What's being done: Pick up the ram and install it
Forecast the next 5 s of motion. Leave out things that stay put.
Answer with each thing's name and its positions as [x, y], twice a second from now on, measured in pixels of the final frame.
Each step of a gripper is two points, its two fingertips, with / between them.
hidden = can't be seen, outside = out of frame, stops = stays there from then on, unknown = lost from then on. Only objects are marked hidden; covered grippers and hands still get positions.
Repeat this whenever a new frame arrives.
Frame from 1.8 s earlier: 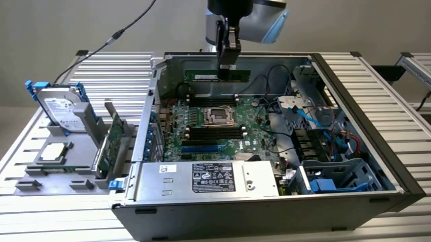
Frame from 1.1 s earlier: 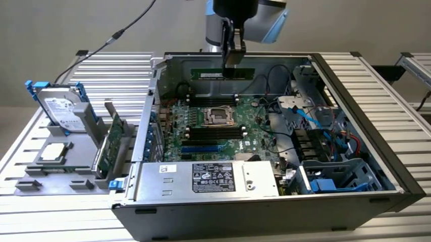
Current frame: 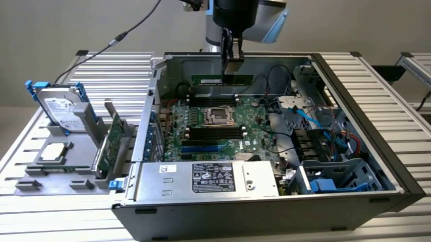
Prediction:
green RAM stick: [222, 80] [222, 80] [222, 80] [222, 80] [222, 83] [221, 86] [220, 90] [219, 93] [219, 96] [218, 99] [218, 102]
gripper: [226, 80]/[226, 81] [226, 80]/[226, 81] [226, 80]/[226, 81] [226, 80]/[226, 81] [226, 82]/[226, 83] [225, 86]/[226, 87] [225, 89]/[225, 91] [223, 93]/[224, 94] [222, 96]/[223, 97] [222, 99]/[222, 100] [222, 102]/[222, 103]

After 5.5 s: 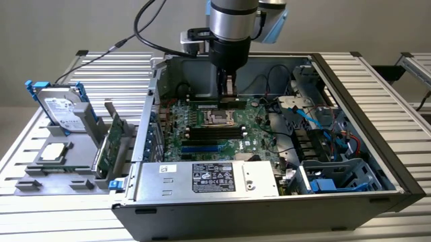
green RAM stick: [218, 106] [217, 108] [217, 111] [217, 114] [217, 118] [216, 121] [217, 123] [218, 123] [218, 125] stops
gripper: [222, 105]/[222, 107] [221, 109]/[222, 110] [221, 111]/[221, 112] [221, 114]/[221, 115] [221, 118]/[221, 119] [220, 121]/[220, 122] [220, 122]/[221, 123] [222, 123]/[222, 124] [222, 124]/[222, 125] stops

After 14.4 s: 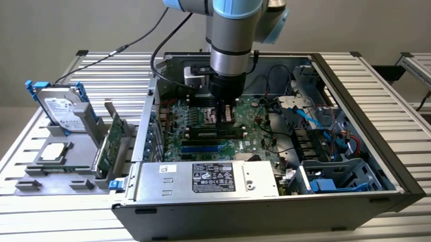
gripper: [220, 129]/[221, 134] [219, 126]/[221, 136] [218, 124]/[221, 137] [218, 121]/[220, 134] [218, 120]/[220, 131] [219, 123]/[220, 129] [219, 126]/[219, 126] stops

